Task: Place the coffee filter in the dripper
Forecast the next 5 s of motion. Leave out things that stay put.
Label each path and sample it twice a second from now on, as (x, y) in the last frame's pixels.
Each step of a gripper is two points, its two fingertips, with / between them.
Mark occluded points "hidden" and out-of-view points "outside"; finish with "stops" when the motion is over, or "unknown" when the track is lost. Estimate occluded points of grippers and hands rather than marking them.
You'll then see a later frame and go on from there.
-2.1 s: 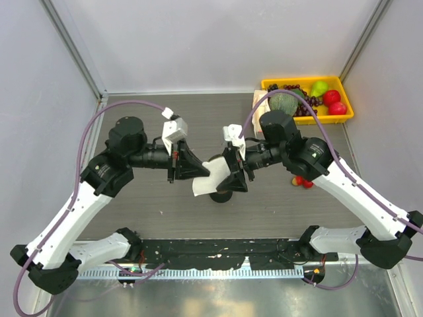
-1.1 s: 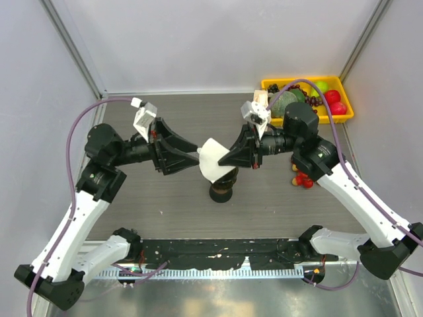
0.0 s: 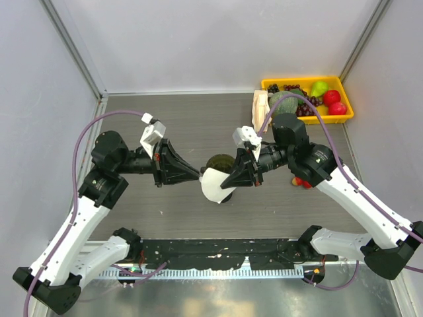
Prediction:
robot's left gripper: (199, 173)/(199, 176) (199, 177)/(198, 182) (200, 179)/(199, 182) (200, 180)/(200, 180) (207, 180)/(206, 180) (208, 181)/(208, 181) (208, 176)/(208, 179) (198, 169)/(196, 180) (201, 165)/(199, 174) (203, 167)/(202, 176) (205, 170)/(204, 179)
robot's right gripper: (221, 186)/(221, 185) (221, 186)/(221, 186) (221, 187)/(221, 186) (220, 189)/(220, 188) (216, 188)/(216, 187) (214, 183)/(214, 183) (212, 178)/(212, 178) (221, 181)/(221, 180) (222, 183)/(221, 182) (220, 183)/(220, 182) (218, 182)/(218, 182)

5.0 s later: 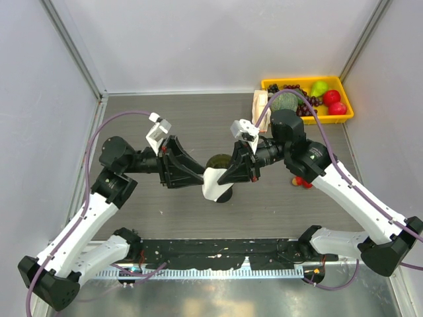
white paper coffee filter: (215, 184) (217, 181) (216, 181) (216, 181) (216, 180) (215, 180) (214, 178) (213, 177) (211, 174) (209, 174) (207, 175)
robot's left gripper: (206, 170)/(204, 179) (207, 173)/(205, 183) (200, 169)/(197, 183) (202, 164)/(201, 173) (204, 165)/(203, 176) (205, 163)/(204, 175) (207, 166)/(207, 174) (208, 173)/(208, 173) (205, 171)/(205, 171) (206, 171)/(206, 177) (213, 169)/(212, 176)

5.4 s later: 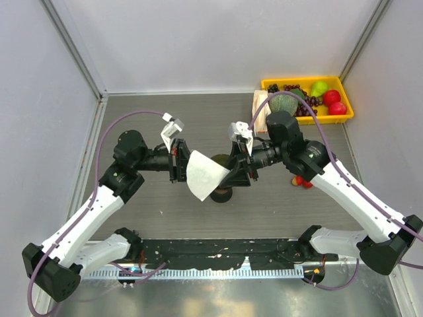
white paper coffee filter: (205, 175) (202, 180) (200, 180) (199, 175) (200, 171) (200, 169) (200, 168) (201, 172) (202, 171) (204, 167) (206, 163)
robot's left gripper: (211, 175)/(211, 175) (210, 181)/(210, 181) (211, 178)/(211, 185) (209, 176)/(209, 176) (211, 167)/(211, 168) (211, 168)/(211, 168) (211, 168)/(212, 168) (212, 173)/(212, 173) (210, 174)/(211, 176) (207, 173)/(208, 175) (204, 164)/(205, 165)
robot's right gripper: (220, 185)/(219, 176) (223, 181)/(222, 179) (219, 185)/(219, 184) (224, 192)/(222, 168) (218, 188)/(218, 160) (217, 176)/(217, 165) (218, 174)/(218, 166) (217, 183)/(217, 166) (216, 178)/(216, 174) (220, 175)/(220, 175) (232, 166)/(240, 141)

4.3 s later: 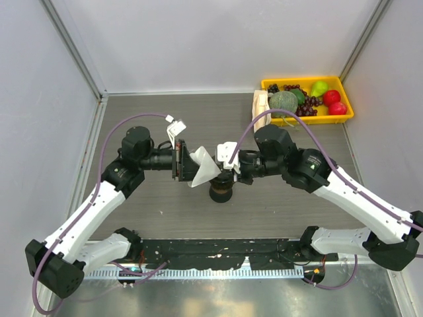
white paper coffee filter: (204, 167) (205, 166) (208, 158) (210, 149) (211, 147) (211, 148) (215, 147) (219, 146) (224, 141) (224, 136) (226, 129)
robot's left gripper: (208, 172)/(209, 175) (206, 173)/(206, 173) (205, 144)/(206, 144) (210, 144)/(210, 144) (211, 143)/(212, 143) (210, 142)/(211, 142) (213, 141)/(213, 142) (214, 140)/(215, 140) (215, 140)/(216, 141) (203, 126)/(216, 134) (203, 125)/(216, 129)
robot's right gripper: (219, 176)/(219, 175) (221, 184)/(223, 160) (250, 124)/(266, 101) (235, 127)/(249, 105) (225, 137)/(238, 117) (222, 138)/(234, 118) (224, 138)/(234, 124) (227, 138)/(240, 122) (235, 132)/(237, 129) (236, 127)/(236, 127) (235, 118)/(236, 118)

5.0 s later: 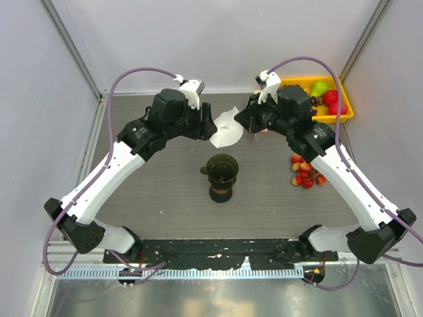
white paper coffee filter: (226, 128) (223, 122) (220, 118) (223, 128) (224, 133) (222, 126) (220, 119) (217, 119) (216, 122) (218, 122) (221, 121)
robot's left gripper: (203, 125)/(216, 128) (201, 114)/(212, 114) (209, 116)/(210, 116) (214, 124)/(214, 125) (214, 125)/(215, 126) (197, 113)/(214, 119) (206, 113)/(216, 116) (212, 116)/(212, 116) (214, 117)/(214, 117) (214, 116)/(215, 116) (211, 113)/(217, 115)
robot's right gripper: (235, 118)/(236, 117) (233, 110)/(233, 110) (227, 119)/(246, 110) (226, 129)/(242, 108) (233, 121)/(235, 119) (230, 111)/(231, 110) (228, 113)/(228, 112) (223, 116)/(232, 109) (215, 122)/(229, 111) (220, 119)/(225, 115) (223, 116)/(224, 115)

